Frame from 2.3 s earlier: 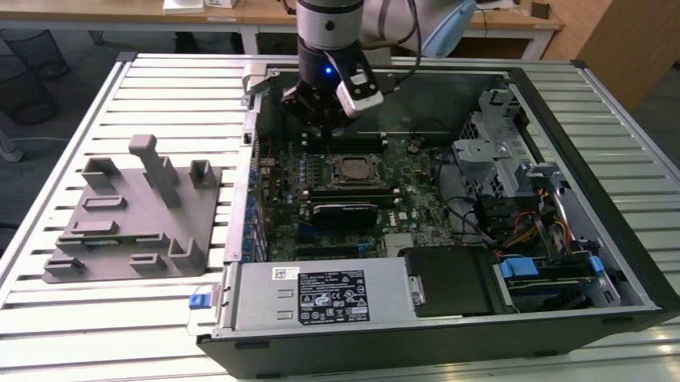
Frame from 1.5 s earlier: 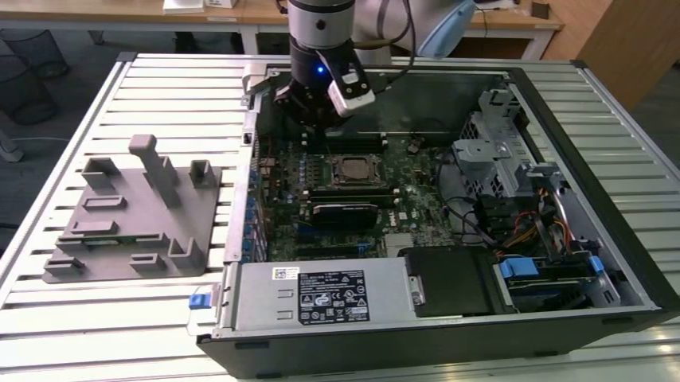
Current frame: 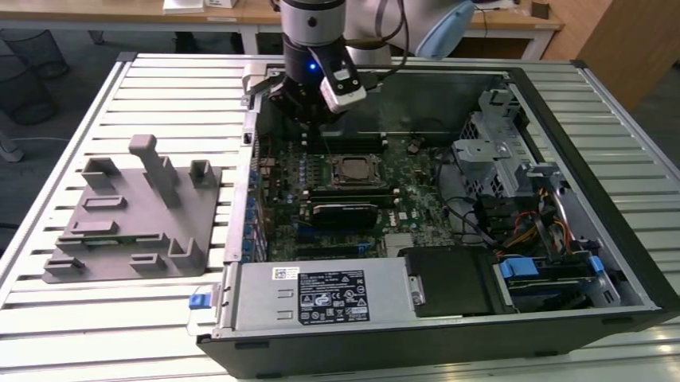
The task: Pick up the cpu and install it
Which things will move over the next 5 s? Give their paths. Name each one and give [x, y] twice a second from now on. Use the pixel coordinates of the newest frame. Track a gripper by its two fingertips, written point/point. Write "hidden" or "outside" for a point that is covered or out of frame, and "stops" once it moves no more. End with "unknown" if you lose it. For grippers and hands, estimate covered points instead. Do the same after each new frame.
metal CPU socket lever: [325, 144] [325, 144] [325, 144] [325, 144] [327, 143] [329, 143] [335, 142] [341, 144] [351, 147] stops
gripper: [314, 151]/[313, 151] [313, 149]/[312, 149] [312, 146]/[312, 146] [313, 145]/[312, 145] [316, 144]/[315, 144] [321, 144]/[320, 144] [327, 144]/[326, 144] stops

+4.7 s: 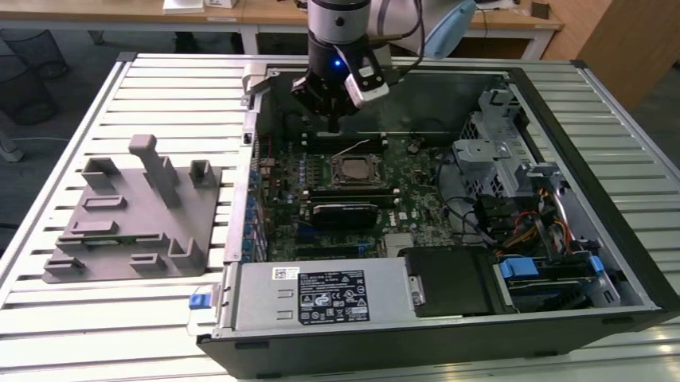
gripper: [332, 142]/[331, 142] [333, 143]/[332, 143] [334, 144]/[334, 144] [335, 144]/[334, 144] [338, 144]/[337, 144] [341, 145]/[340, 145] [342, 146]/[341, 146] [343, 147]/[343, 147] [346, 148]/[345, 148] stops

